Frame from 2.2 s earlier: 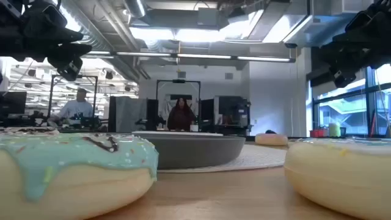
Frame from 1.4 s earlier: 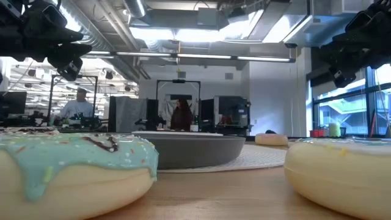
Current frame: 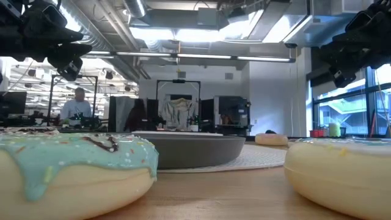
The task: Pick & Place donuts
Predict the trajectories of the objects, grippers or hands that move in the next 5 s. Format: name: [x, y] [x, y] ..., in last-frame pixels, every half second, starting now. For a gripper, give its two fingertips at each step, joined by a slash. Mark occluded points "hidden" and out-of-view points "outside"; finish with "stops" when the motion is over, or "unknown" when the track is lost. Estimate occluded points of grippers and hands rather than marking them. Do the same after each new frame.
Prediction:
robot's left gripper: [91, 48]/[84, 40] [91, 48]/[84, 39] [91, 48]/[84, 39] [91, 48]/[84, 39] [96, 50]/[90, 42] [101, 52]/[97, 44] [102, 82]/[103, 77] [68, 110]/[67, 108] [45, 138]/[42, 139] [41, 143]/[39, 143] [107, 106]/[107, 106]
robot's right gripper: [333, 40]/[320, 55] [333, 40]/[320, 55] [333, 40]/[320, 55] [332, 40]/[319, 55] [330, 40]/[318, 55] [324, 43]/[314, 57] [318, 44]/[310, 58] stops

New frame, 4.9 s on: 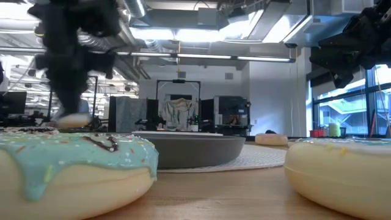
small glazed donut: [73, 121] [140, 110] [180, 112] [180, 130] [178, 131] [176, 131] stops
robot's left gripper: [81, 120]/[81, 120] [172, 80]/[172, 80] [184, 116]/[184, 116] [181, 130]/[181, 130] [177, 131]/[177, 131] [175, 130]/[176, 131] [172, 130]/[176, 132] [173, 126]/[177, 127] [142, 109]/[144, 111] [84, 106]/[82, 106] [39, 129]/[31, 131]

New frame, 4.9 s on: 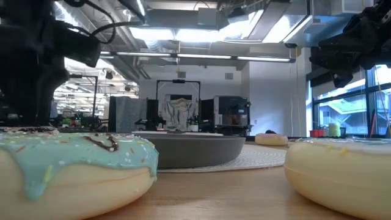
pink donut with chocolate drizzle: [28, 137] [26, 137] [25, 137] [97, 100] [152, 108] [160, 125] [162, 127] [165, 128] [163, 131] [158, 133] [158, 133]
robot's left gripper: [42, 126]/[33, 127] [32, 142]/[26, 145] [24, 142]/[23, 142] [104, 92]/[104, 91] [162, 104]/[162, 103] [163, 125]/[163, 124] [166, 123]/[167, 123] [167, 123]/[168, 123] [163, 125]/[163, 124] [160, 115]/[161, 114] [177, 92]/[177, 88]

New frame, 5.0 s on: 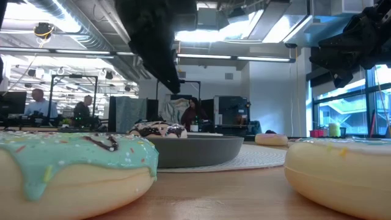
robot's left gripper: [177, 92]/[177, 88] [168, 58]/[155, 45] [148, 30]/[116, 13] [76, 95]/[36, 79] [80, 99]/[58, 77] [99, 109]/[89, 93] [119, 111]/[117, 96] [112, 113]/[119, 99] [58, 85]/[73, 65] [58, 108]/[73, 97] [69, 131]/[85, 124]
robot's right gripper: [318, 45]/[310, 58] [318, 45]/[310, 58] [318, 45]/[310, 58] [318, 45]/[310, 58] [324, 42]/[315, 56] stops

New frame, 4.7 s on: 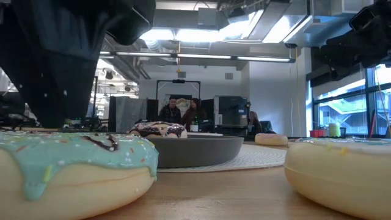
mint frosted donut with sprinkles: [70, 175] [70, 176] [70, 177] [70, 177] [119, 125] [166, 86] [164, 125] [167, 125] [166, 125] [167, 129] [166, 137]
robot's left gripper: [61, 125]/[77, 117] [52, 151]/[68, 146] [47, 166]/[65, 161] [42, 166]/[57, 161] [52, 151]/[52, 151] [164, 91]/[164, 91] [152, 125]/[153, 124] [153, 124]/[155, 124] [154, 124]/[157, 123] [151, 124]/[160, 123] [144, 125]/[159, 123]

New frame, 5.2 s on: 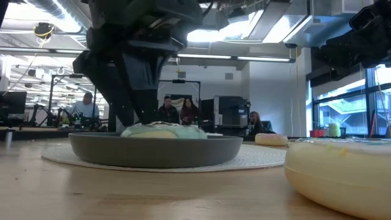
pale donut with blue drizzle: [353, 178] [353, 178] [353, 178] [353, 178] [353, 178] [353, 178] [353, 178] [353, 178] [352, 178] [349, 164] [347, 73]
robot's left gripper: [132, 125]/[146, 123] [156, 85]/[167, 81] [198, 39]/[207, 26] outside outside [291, 9]/outside [290, 20]/outside [302, 93]/[330, 80] [324, 153]/[359, 152] [331, 155]/[348, 155] [310, 56]/[311, 55]

